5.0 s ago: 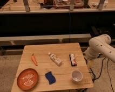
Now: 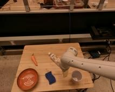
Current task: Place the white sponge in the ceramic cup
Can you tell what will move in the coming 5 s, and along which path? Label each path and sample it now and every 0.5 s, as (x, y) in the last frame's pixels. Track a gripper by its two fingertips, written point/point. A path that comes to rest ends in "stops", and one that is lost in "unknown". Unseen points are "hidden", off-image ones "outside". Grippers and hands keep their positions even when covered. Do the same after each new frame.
robot's right gripper: (64, 75)/(58, 63) (61, 75)/(55, 63) (60, 75)/(53, 64) (59, 75)/(51, 64) (58, 75)/(50, 64) (57, 74)/(49, 64) (56, 74)/(48, 64) (56, 74)/(47, 64) (55, 73)/(46, 64) (55, 73)/(46, 64) (55, 72)/(45, 64)

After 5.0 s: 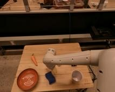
robot's right gripper: (55, 72)/(45, 64) (54, 72)/(45, 64) (54, 71)/(45, 64) (55, 71)/(45, 63) (55, 70)/(45, 63) (55, 69)/(45, 63) (55, 69)/(45, 62) (55, 68)/(45, 62) stops

